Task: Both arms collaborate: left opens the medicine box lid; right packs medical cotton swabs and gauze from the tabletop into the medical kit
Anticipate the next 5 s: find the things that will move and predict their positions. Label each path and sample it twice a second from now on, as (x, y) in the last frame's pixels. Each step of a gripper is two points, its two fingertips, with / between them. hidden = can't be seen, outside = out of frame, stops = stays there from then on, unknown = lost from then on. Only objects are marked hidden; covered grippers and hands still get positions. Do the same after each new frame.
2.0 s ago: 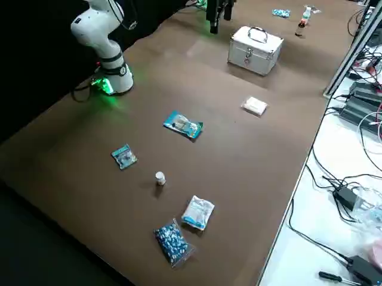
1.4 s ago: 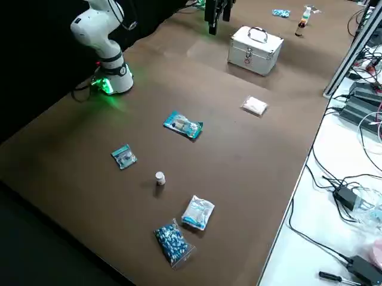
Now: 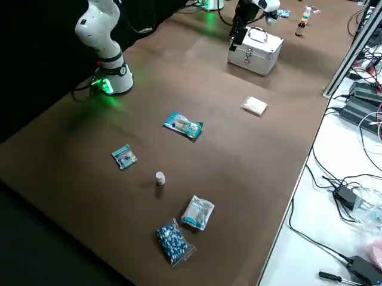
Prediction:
robot's left gripper: outside (279, 6)/(285, 3) (270, 16)/(274, 13) (262, 23)/(265, 21) (256, 32)/(258, 29) (254, 34)/(255, 32) (255, 33)/(256, 32) (255, 33)/(255, 33) (255, 33)/(256, 32) (258, 28)/(258, 28) (261, 22)/(261, 21)
robot's right gripper: (229, 52)/(228, 39) (235, 59)/(231, 44) (252, 49)/(243, 36) (255, 49)/(241, 37) (252, 57)/(237, 48) (249, 55)/(234, 47) (249, 56)/(235, 50) (249, 56)/(236, 50) (249, 56)/(236, 51) (250, 55)/(237, 51) (253, 55)/(239, 52)

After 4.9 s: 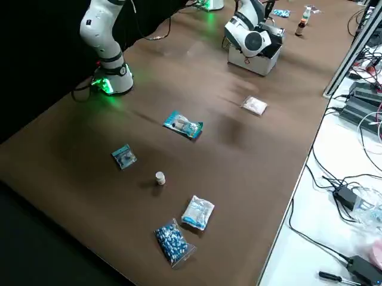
silver metal medicine box: (256, 46) (257, 44) (258, 42) (259, 40) stops
robot's left gripper: (261, 22)/(261, 22) (264, 18)/(264, 17) (265, 17)/(265, 16) (271, 13)/(272, 11) (273, 10)/(275, 7) outside outside outside outside outside outside
robot's right gripper: (253, 55)/(239, 52) (252, 56)/(240, 52) (252, 55)/(240, 52) (251, 55)/(240, 52) (251, 55)/(240, 52) (251, 55)/(240, 52) (255, 54)/(244, 52) (265, 52)/(252, 51) (272, 52)/(257, 51) (269, 47)/(250, 37) (249, 51)/(239, 32)

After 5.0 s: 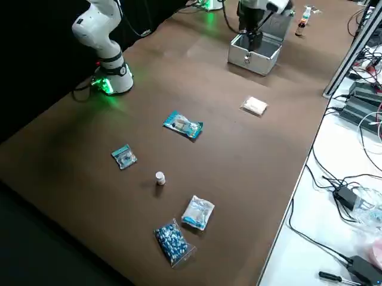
blue cotton swab packet: (183, 125) (183, 125) (183, 125) (183, 125) (183, 125) (185, 122) (188, 120) (218, 79) (236, 58) (246, 49) hidden
robot's right gripper: (249, 51)/(239, 32) (228, 63)/(233, 45) (209, 102)/(216, 86) (194, 126)/(201, 114) (184, 130)/(191, 119) (183, 132)/(188, 125) (188, 127)/(189, 125) (214, 91)/(215, 90) (239, 41)/(240, 39) (246, 34)/(247, 32) (244, 39)/(249, 31)

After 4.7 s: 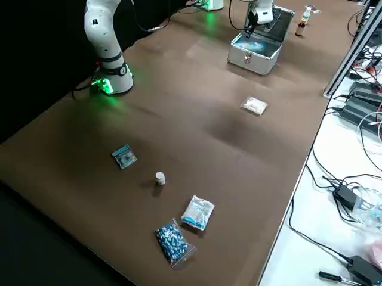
white gauze packet: (254, 106) (254, 106) (254, 106) (254, 106) (254, 106) (254, 104) (254, 103) (256, 89) (261, 50) hidden hidden
robot's right gripper: (245, 39)/(247, 35) (247, 40)/(253, 32) (256, 64)/(262, 55) (258, 93)/(265, 80) (255, 106)/(262, 94) (254, 114)/(260, 102) (256, 113)/(260, 104) (256, 98)/(258, 94) (261, 57)/(263, 55) (252, 44)/(258, 35) (254, 43)/(262, 32)

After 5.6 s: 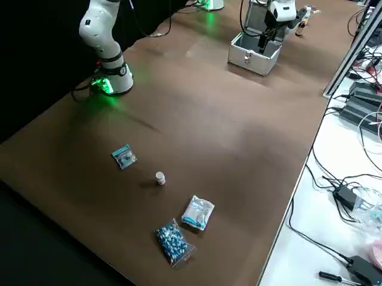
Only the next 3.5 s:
robot's right gripper: (260, 53)/(269, 41) (247, 49)/(256, 35) (232, 38)/(243, 24) (230, 40)/(241, 26) (226, 37)/(237, 23) (222, 35)/(234, 20) (220, 30)/(232, 16) (216, 28)/(228, 14)

